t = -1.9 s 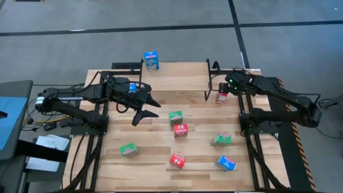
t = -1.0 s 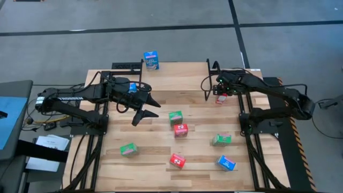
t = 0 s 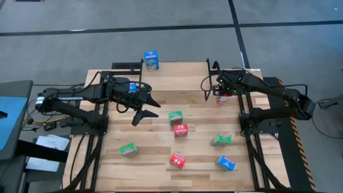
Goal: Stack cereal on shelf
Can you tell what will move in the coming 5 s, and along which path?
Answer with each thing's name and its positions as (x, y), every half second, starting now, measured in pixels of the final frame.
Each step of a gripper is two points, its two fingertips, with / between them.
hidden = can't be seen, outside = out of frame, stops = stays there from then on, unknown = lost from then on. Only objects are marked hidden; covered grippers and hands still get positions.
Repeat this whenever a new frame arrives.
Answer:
red cereal box: (223, 96) (224, 97) (223, 94) (223, 87) (224, 75) (220, 67) (214, 67) (209, 70) (204, 72) (200, 73) (199, 68)
robot's right gripper: (220, 92)/(227, 92) (221, 92)/(228, 92) (221, 90)/(228, 89) (222, 84)/(228, 83) (223, 73)/(230, 72) (221, 66)/(227, 65) (214, 67)/(220, 64) (210, 70)/(215, 65) (204, 78)/(206, 71) (204, 80)/(204, 73) (202, 74)/(203, 67)

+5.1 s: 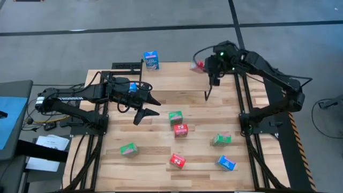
red cereal box: (199, 66) (202, 60) (203, 68) stops
robot's right gripper: (203, 71)/(204, 64) (206, 64)/(208, 57) (205, 72)/(206, 65) (205, 72)/(206, 65) (205, 72)/(206, 65) (204, 72)/(206, 64) (203, 70)/(205, 62) (203, 70)/(205, 61) (205, 71)/(207, 63) (210, 87)/(213, 79) (203, 86)/(206, 79)

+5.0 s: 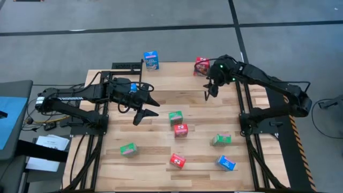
robot's right gripper: (203, 86)/(206, 79) (200, 82)/(204, 74) (199, 82)/(203, 75) (198, 79)/(203, 71) (196, 81)/(200, 74) (196, 76)/(202, 70) (195, 75)/(202, 71) (194, 74)/(201, 71) (191, 74)/(199, 71) (190, 75)/(197, 72) (188, 72)/(196, 70)

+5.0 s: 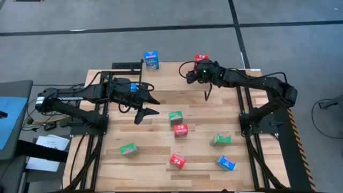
robot's left gripper: (160, 104)/(159, 112) (160, 104)/(159, 112) (160, 104)/(159, 112) (160, 104)/(159, 112) (159, 98)/(160, 106) (160, 98)/(160, 110) (162, 94)/(163, 109) (167, 105)/(166, 120) (173, 111)/(174, 125) (173, 109)/(176, 122) (171, 107)/(175, 120)
robot's right gripper: (188, 72)/(196, 70) (189, 75)/(196, 72) (188, 83)/(194, 79) (190, 88)/(195, 83) (190, 96)/(193, 89) (189, 100)/(193, 94) (193, 109)/(193, 102) (200, 117)/(197, 109) stops

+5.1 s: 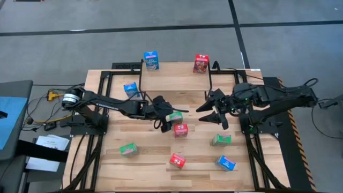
green cereal box: (176, 119) (176, 119) (176, 119) (176, 119) (176, 119) (176, 119) (178, 118) (180, 118) (179, 97) (178, 77) (173, 62)
robot's left gripper: (171, 108)/(175, 120) (171, 109)/(175, 122) (171, 110)/(175, 122) (172, 112)/(174, 122) (172, 113)/(174, 122) (172, 113)/(174, 122) (173, 115)/(174, 121) (177, 112)/(177, 119) (178, 95)/(178, 102) (175, 71)/(175, 78) (168, 57)/(170, 64)

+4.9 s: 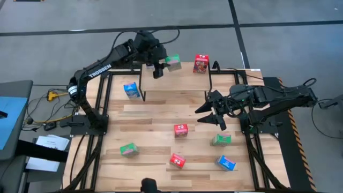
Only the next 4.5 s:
robot's left gripper: (168, 58)/(170, 65) (169, 57)/(170, 63) (170, 59)/(170, 66) (169, 60)/(170, 66) (172, 62)/(173, 68) (170, 59)/(172, 67) (169, 58)/(172, 66) (168, 61)/(171, 70) (174, 72)/(175, 81) (180, 74)/(182, 83)

